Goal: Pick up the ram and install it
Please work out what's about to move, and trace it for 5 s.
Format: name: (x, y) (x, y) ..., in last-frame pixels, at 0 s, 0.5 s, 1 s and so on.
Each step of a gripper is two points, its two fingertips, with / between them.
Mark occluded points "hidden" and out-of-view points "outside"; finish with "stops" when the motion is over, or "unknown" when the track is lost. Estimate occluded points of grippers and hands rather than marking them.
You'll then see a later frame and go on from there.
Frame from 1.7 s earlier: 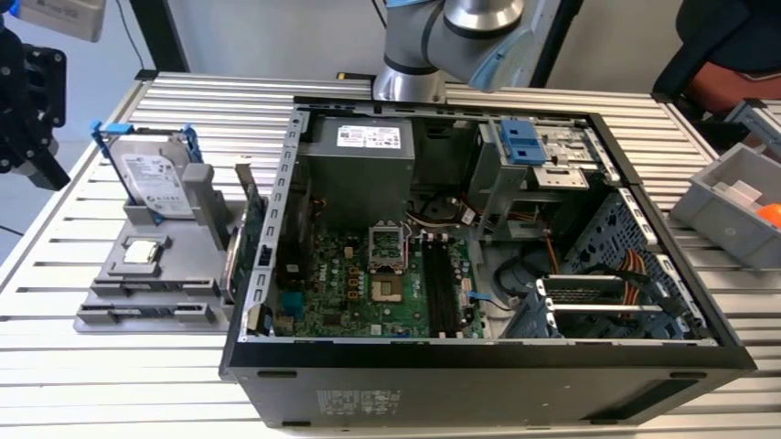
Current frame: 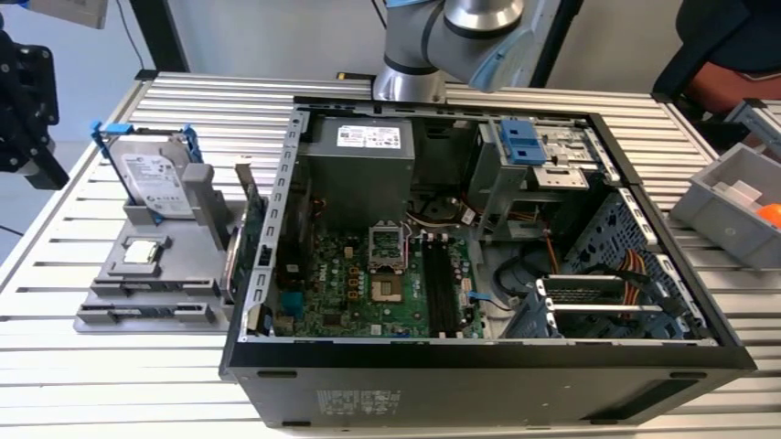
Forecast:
gripper: (53, 182)/(53, 182) (52, 182)/(52, 182) (52, 182)/(52, 182) (52, 182)/(52, 182) (51, 182)/(51, 182) (51, 182)/(51, 182) (58, 137)/(24, 211) (58, 137)/(24, 211) (59, 137)/(24, 211) (69, 145)/(29, 219) (70, 145)/(29, 220)

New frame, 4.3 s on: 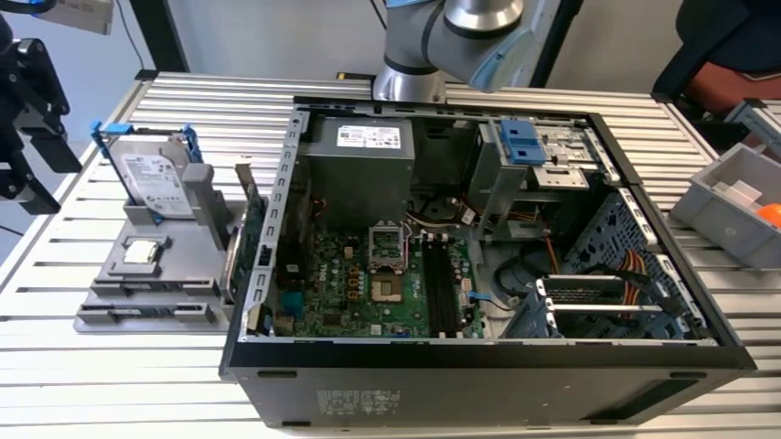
gripper: (69, 144)/(28, 219) (70, 145)/(29, 220) (70, 146)/(29, 220) (71, 147)/(30, 221) (73, 150)/(33, 224) (74, 152)/(34, 226) (75, 154)/(37, 228) (77, 156)/(39, 230) (79, 159)/(41, 233) (82, 163)/(45, 237) (84, 166)/(48, 239)

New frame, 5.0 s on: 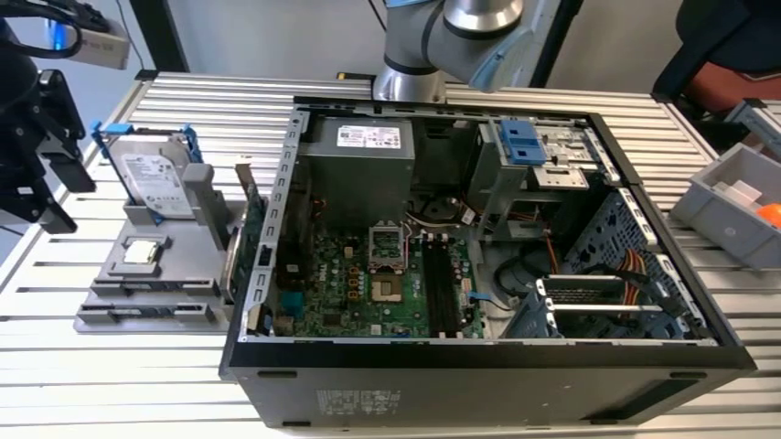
gripper: (84, 166)/(48, 239) (87, 169)/(51, 242) (90, 172)/(55, 245) (91, 174)/(57, 247) (92, 176)/(58, 249) (93, 179)/(59, 252) (94, 182)/(60, 255) (96, 184)/(62, 258) (98, 187)/(63, 261) stops

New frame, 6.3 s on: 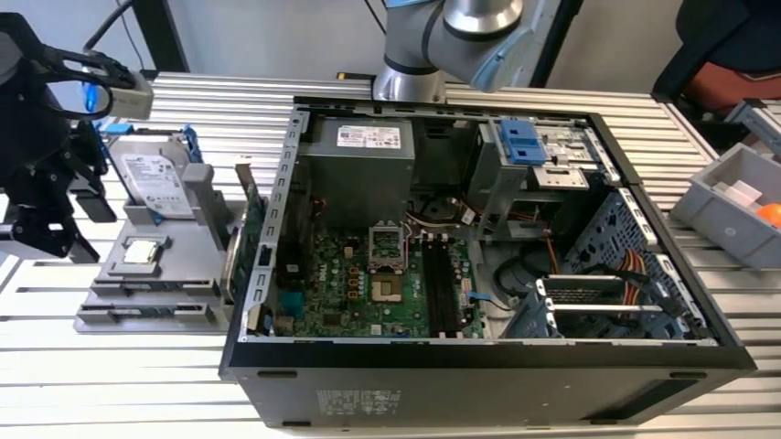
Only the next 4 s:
gripper: (105, 198)/(73, 271) (107, 200)/(75, 272) (108, 202)/(76, 274) (109, 203)/(78, 275) (110, 205)/(80, 277) (112, 208)/(82, 280) (114, 210)/(84, 283) stops

